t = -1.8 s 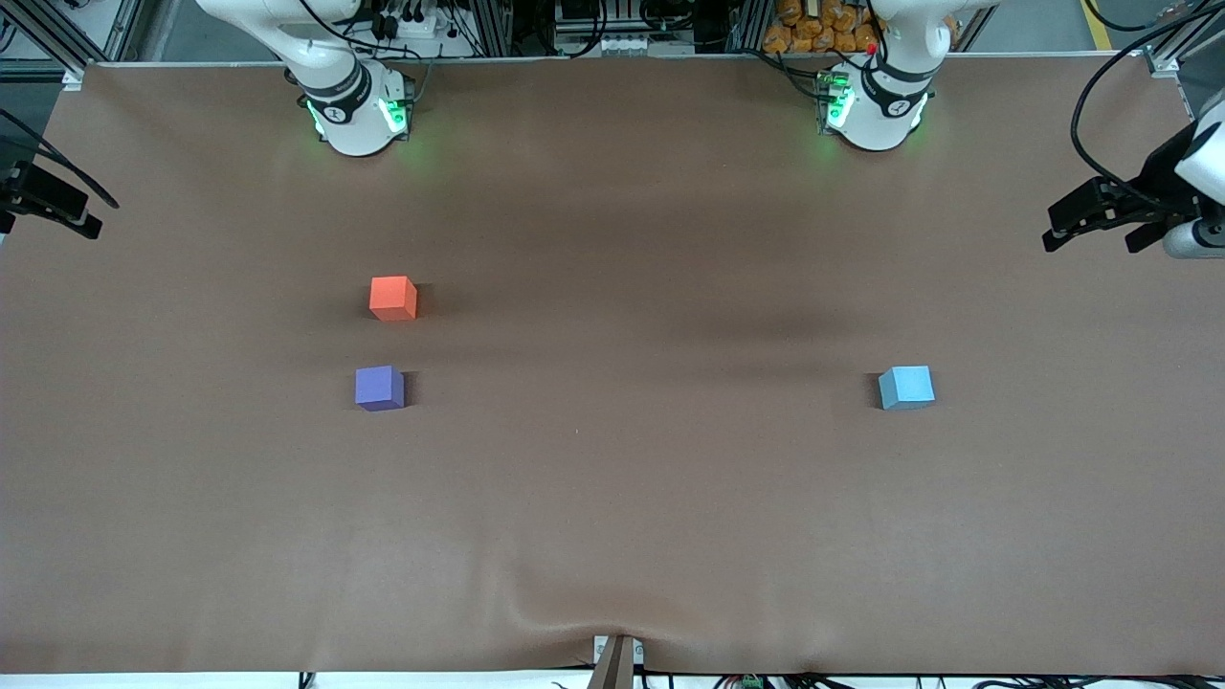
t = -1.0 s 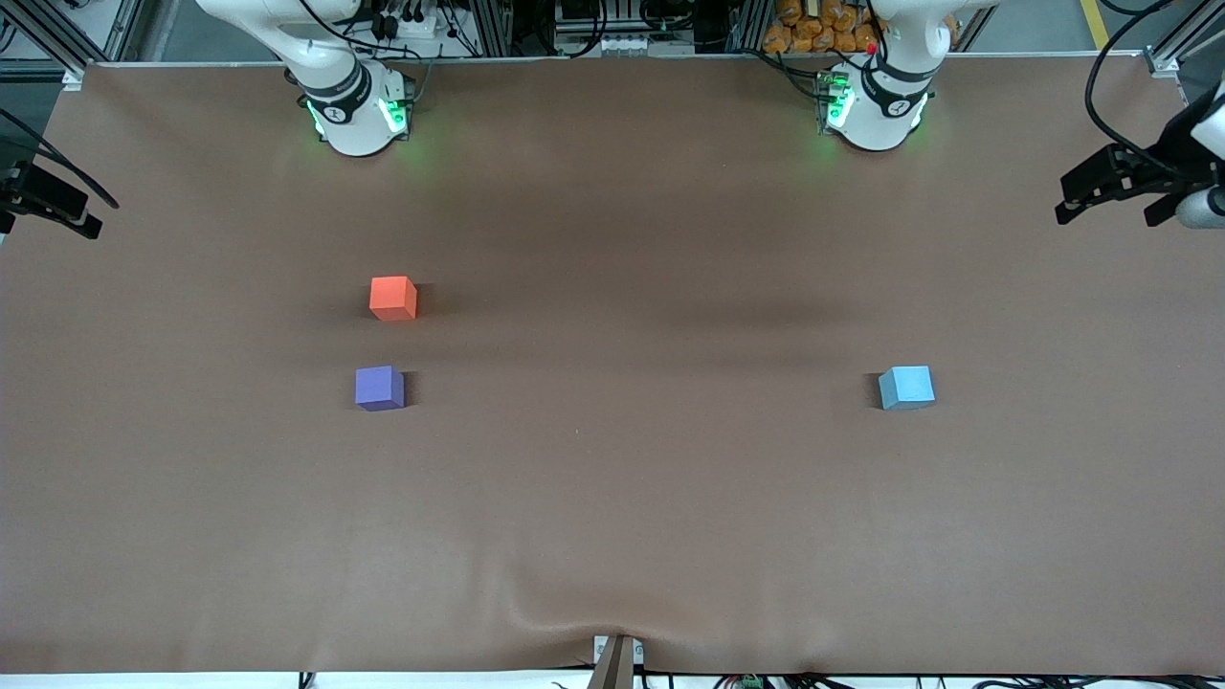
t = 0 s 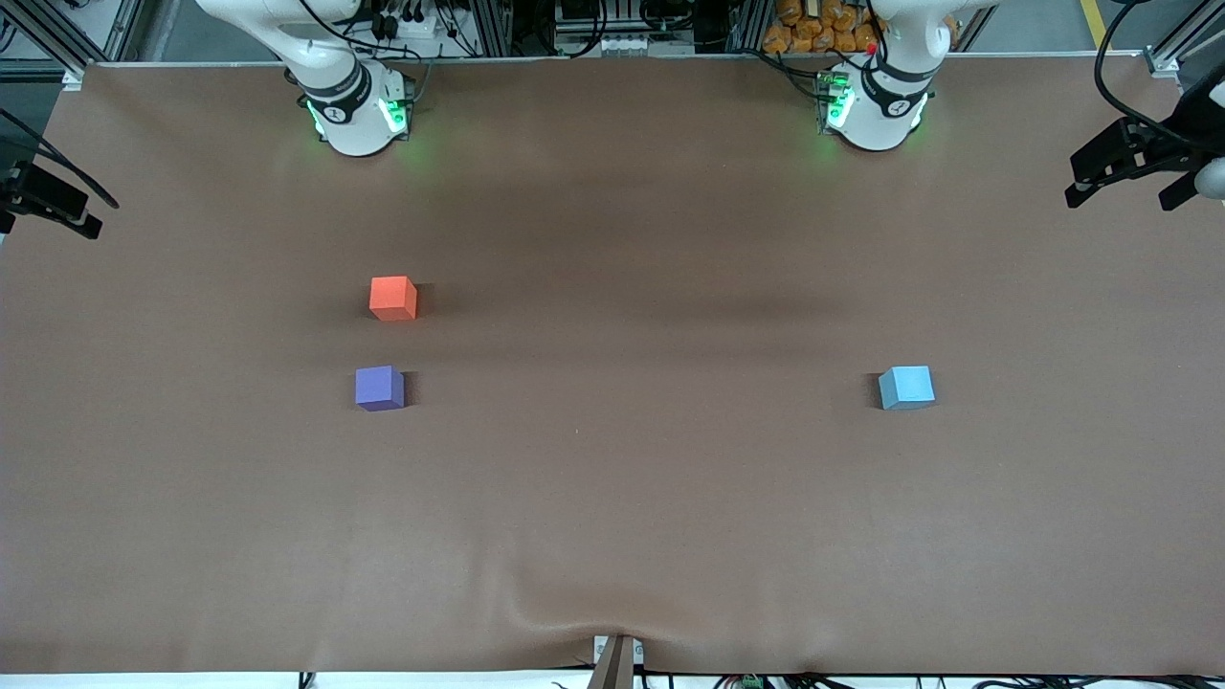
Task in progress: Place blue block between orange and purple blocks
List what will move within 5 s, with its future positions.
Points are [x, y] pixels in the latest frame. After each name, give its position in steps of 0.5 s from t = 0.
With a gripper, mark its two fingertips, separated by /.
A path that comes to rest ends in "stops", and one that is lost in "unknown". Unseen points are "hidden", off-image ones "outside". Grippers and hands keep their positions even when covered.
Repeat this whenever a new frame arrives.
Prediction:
robot's left gripper: [1072, 202]/[1158, 203] [1073, 202]/[1159, 204] [1074, 202]/[1160, 204] [1074, 203]/[1160, 204] [1067, 212]/[1150, 213] [1024, 287]/[1095, 289] [940, 357]/[998, 361] [901, 374]/[954, 375] [888, 378]/[938, 377] [889, 378]/[938, 376] [887, 383]/[924, 381]

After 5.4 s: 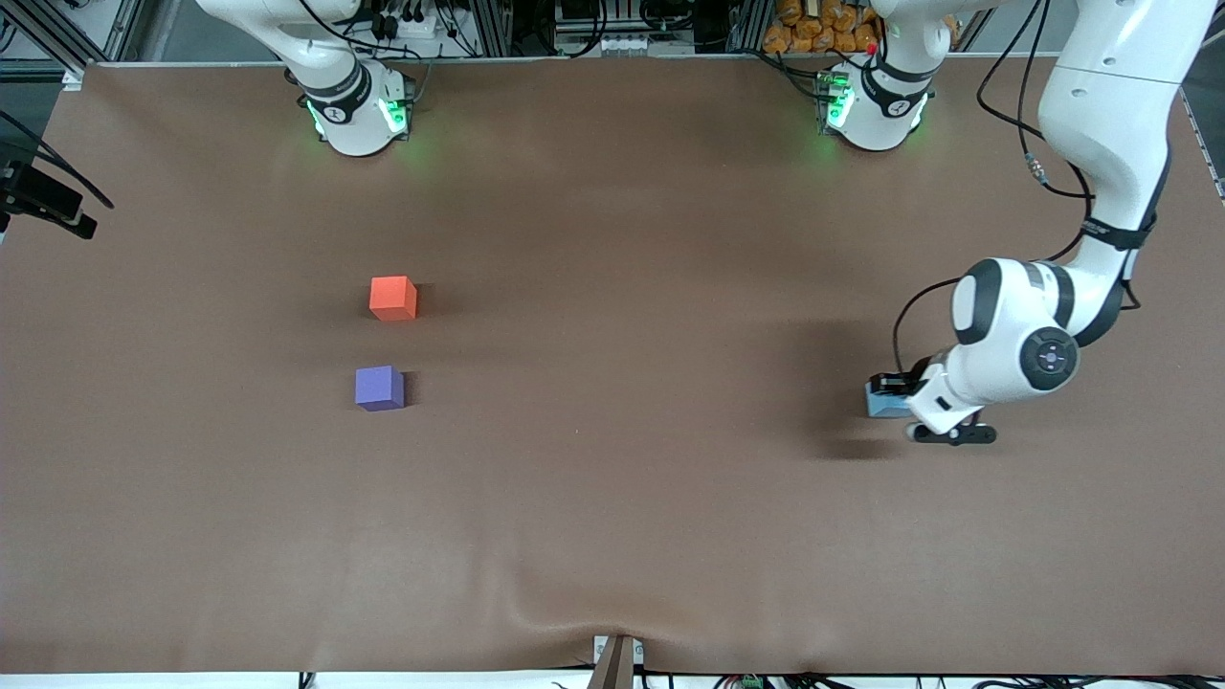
light blue block: [890, 396] hidden hidden hidden hidden [580, 343] [580, 343] [580, 343] [580, 343] [580, 343] hidden
robot's left gripper: [875, 390]/[906, 390] [739, 395]/[772, 406] [601, 338]/[632, 352] [571, 324]/[600, 336] [566, 334]/[613, 352] [726, 349]/[795, 351] [932, 328]/[1013, 319] [1026, 271]/[1108, 260] [1019, 250]/[1099, 241] [1034, 226]/[1115, 214] [1044, 226]/[1123, 213]
robot's right gripper: [9, 226]/[91, 232] [10, 226]/[91, 232] [9, 225]/[91, 232] [9, 225]/[90, 232] [9, 225]/[90, 232] [32, 245]/[110, 250] [145, 330]/[212, 330] [301, 395]/[360, 386] [396, 410]/[451, 396] [517, 360]/[570, 365] [557, 341]/[606, 348]

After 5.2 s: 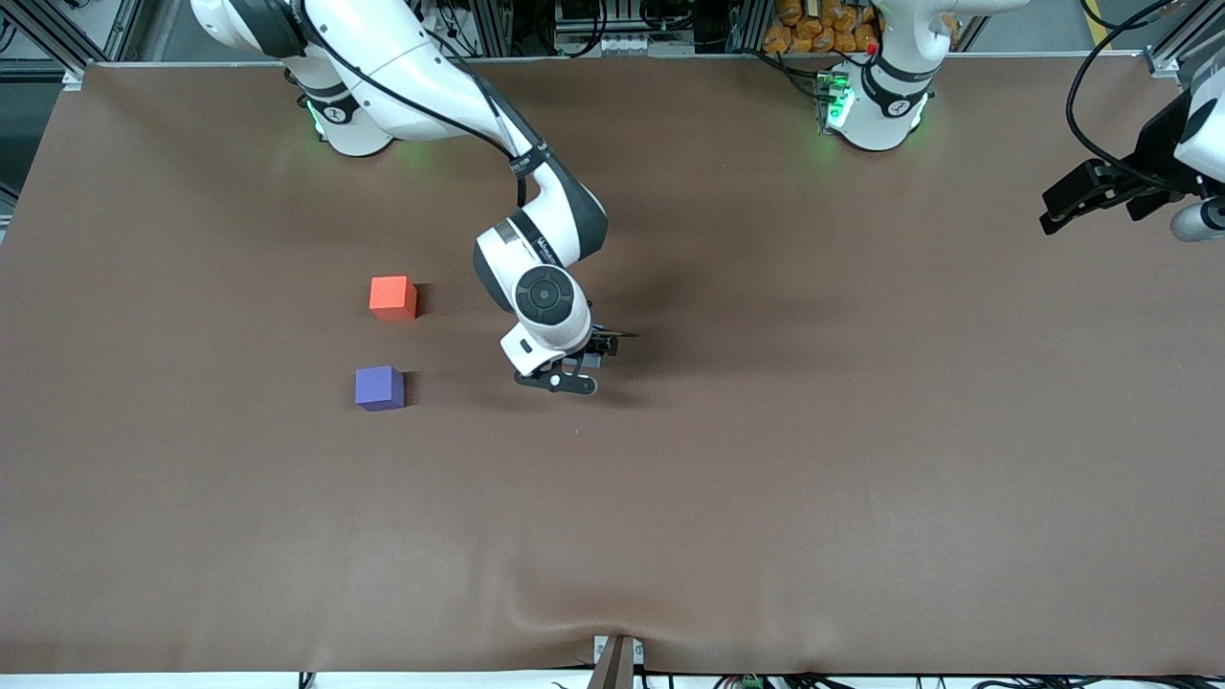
light blue block: hidden hidden [478, 350] [407, 336] [398, 330] [393, 330] [390, 336] stops
robot's right gripper: [549, 344]/[598, 351] [558, 346]/[589, 351] [485, 354]/[519, 354] [388, 343]/[420, 341] [382, 328]/[413, 326] [368, 335]/[400, 333] [370, 344]/[401, 342] [360, 347]/[401, 345] [295, 348]/[351, 348] [161, 316]/[225, 317] [53, 231]/[128, 234]

